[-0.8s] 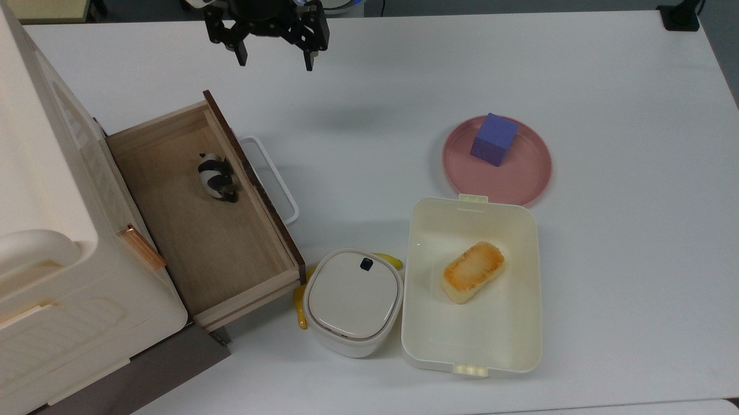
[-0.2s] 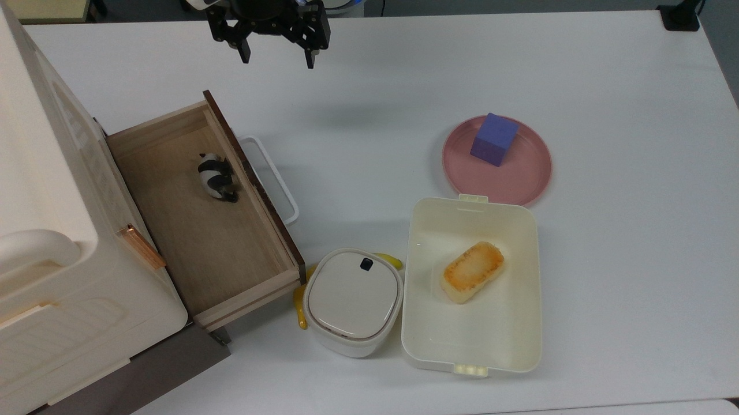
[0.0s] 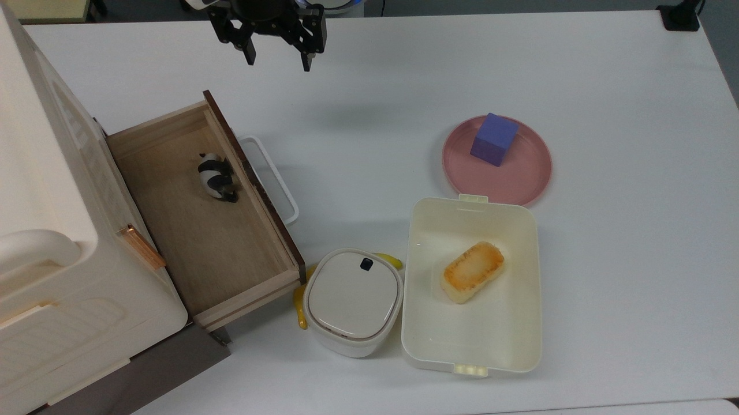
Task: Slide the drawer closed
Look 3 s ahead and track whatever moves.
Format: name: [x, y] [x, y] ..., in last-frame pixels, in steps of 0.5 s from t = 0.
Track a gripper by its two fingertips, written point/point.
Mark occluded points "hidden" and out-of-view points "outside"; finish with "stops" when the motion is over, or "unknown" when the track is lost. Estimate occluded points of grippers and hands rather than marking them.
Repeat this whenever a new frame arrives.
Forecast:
wooden drawer with white handle: [202, 214] [202, 214] [198, 214] [146, 237] [106, 255] stops
gripper: [256, 63]/[307, 68] [305, 96]/[319, 103] [299, 165]/[307, 174] [203, 185]/[208, 195] [174, 190]/[181, 202] [243, 120]/[282, 140] [255, 60]/[318, 62]

